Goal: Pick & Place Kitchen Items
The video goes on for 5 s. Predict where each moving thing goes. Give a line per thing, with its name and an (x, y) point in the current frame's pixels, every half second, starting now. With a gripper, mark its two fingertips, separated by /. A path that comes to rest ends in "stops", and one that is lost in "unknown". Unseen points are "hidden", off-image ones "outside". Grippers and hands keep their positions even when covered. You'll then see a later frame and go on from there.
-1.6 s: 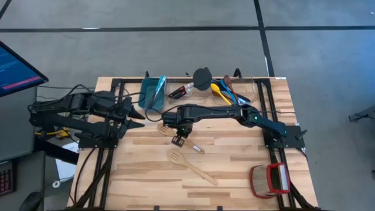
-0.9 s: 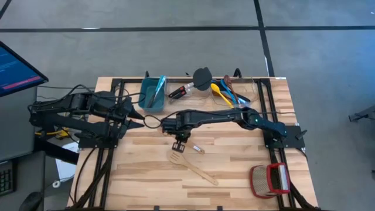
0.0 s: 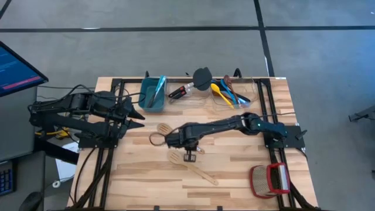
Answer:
slotted wooden spoon with label: (179, 138) (179, 138) (179, 138) (179, 138) (179, 138) (179, 139) (179, 139) (178, 139) (177, 139) (175, 134) (179, 112)
robot's right gripper: (191, 146)/(191, 146) (186, 143)/(186, 143) (186, 141)/(187, 138) (186, 144)/(190, 138) (186, 145)/(189, 141) (187, 148)/(190, 144) (188, 146)/(189, 144) (188, 146)/(189, 144) (184, 146)/(185, 143) (185, 139)/(186, 137) (186, 119)/(187, 117)

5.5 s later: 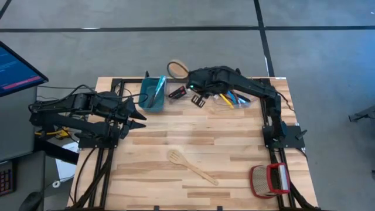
slotted wooden spoon with label: (196, 82) (204, 86) (219, 83) (228, 81) (234, 81) (232, 85) stops
robot's left gripper: (146, 120)/(146, 126) (146, 120)/(146, 126) (147, 118)/(147, 124) (147, 116)/(147, 122) (147, 112)/(148, 118) (147, 111)/(148, 117) (147, 111)/(148, 117) (147, 111)/(148, 117) (147, 111)/(148, 117) (148, 112)/(150, 117) (161, 133)/(162, 139)
robot's right gripper: (203, 89)/(205, 87) (212, 90)/(214, 87) (223, 91)/(224, 89) (230, 90)/(233, 88) (236, 89)/(238, 88) (237, 93)/(239, 92) (234, 94)/(239, 91) (229, 94)/(234, 89) (222, 78)/(226, 74) (214, 95)/(214, 95) (215, 133)/(215, 133)

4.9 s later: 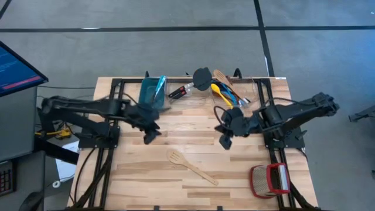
slotted wooden spoon: (190, 166) (190, 166) (190, 166) (190, 166) (190, 166) (192, 163) (192, 153) (192, 153) (192, 151) (191, 148) (189, 145)
robot's left gripper: (159, 129)/(161, 134) (165, 143)/(165, 149) (165, 147)/(164, 154) (168, 147)/(167, 154) stops
robot's right gripper: (215, 128)/(215, 128) (212, 151)/(212, 151) (195, 173)/(195, 173) (200, 187)/(200, 187) (201, 182)/(201, 182) (198, 167)/(198, 167) (191, 156)/(191, 156) (192, 169)/(192, 169) (196, 162)/(196, 162) (193, 152)/(193, 152) (192, 146)/(192, 146)

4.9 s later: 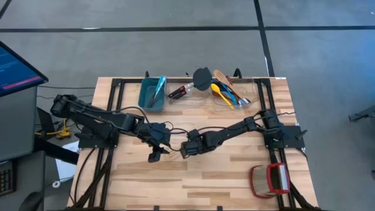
robot's right gripper: (192, 147)/(192, 147) (193, 156)/(193, 156) (194, 169)/(194, 169) (196, 162)/(196, 162) (199, 158)/(199, 158) (205, 152)/(205, 152) (205, 144)/(205, 144) (203, 141)/(203, 141) (210, 123)/(210, 123) (213, 131)/(213, 131) (213, 125)/(213, 125)

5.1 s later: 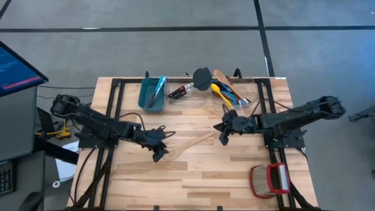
robot's left gripper: (167, 148)/(168, 153) (164, 149)/(166, 153) (172, 160)/(172, 161) (172, 161)/(172, 161) (169, 155)/(169, 155) (165, 157)/(165, 157) (167, 159)/(167, 159) stops
robot's right gripper: (213, 127)/(213, 127) (212, 128)/(212, 128) (212, 127)/(212, 127) (212, 128)/(212, 128) (212, 128)/(212, 128) (212, 128)/(212, 128) (212, 128)/(212, 128) (208, 134)/(208, 134) (205, 133)/(205, 133) (205, 138)/(204, 133) (205, 142)/(203, 133)

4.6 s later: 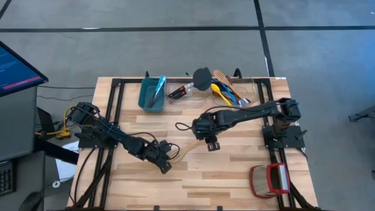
slotted wooden spoon: (188, 147) (188, 146) (189, 146) (190, 144) (190, 142) (196, 123) (199, 96) (206, 81) (218, 76) (230, 71) (231, 73)
robot's left gripper: (167, 159)/(167, 159) (168, 159)/(168, 159) (168, 159)/(168, 159) (168, 159)/(168, 159) (171, 153)/(171, 153) (170, 143)/(170, 144) (168, 140)/(168, 140) (168, 139)/(168, 140) (168, 138)/(168, 138) stops
robot's right gripper: (206, 139)/(204, 133) (205, 141)/(202, 133) (203, 139)/(202, 132) (205, 138)/(204, 135) (205, 136)/(204, 133) (205, 134)/(204, 131) (209, 108)/(209, 105) (226, 93)/(228, 90) (229, 93)/(232, 91) (230, 95)/(233, 94) (221, 95)/(222, 96)

